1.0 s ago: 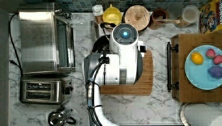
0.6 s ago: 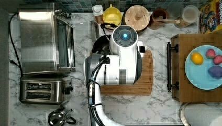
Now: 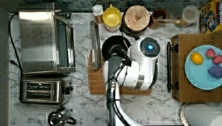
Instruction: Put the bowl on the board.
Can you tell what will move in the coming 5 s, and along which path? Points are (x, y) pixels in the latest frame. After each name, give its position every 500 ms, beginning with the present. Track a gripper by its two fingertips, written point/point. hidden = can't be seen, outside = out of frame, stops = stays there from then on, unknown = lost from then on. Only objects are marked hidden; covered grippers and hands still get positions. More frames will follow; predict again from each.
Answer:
black bowl: (117, 49) (133, 65) (135, 68) (136, 70) stops
gripper: (128, 62)/(126, 59) (144, 81)/(142, 78) (148, 90)/(147, 87) (146, 87)/(143, 80) (145, 86)/(141, 79) (145, 86)/(141, 78) (146, 87)/(142, 79) (144, 86)/(140, 79) stops

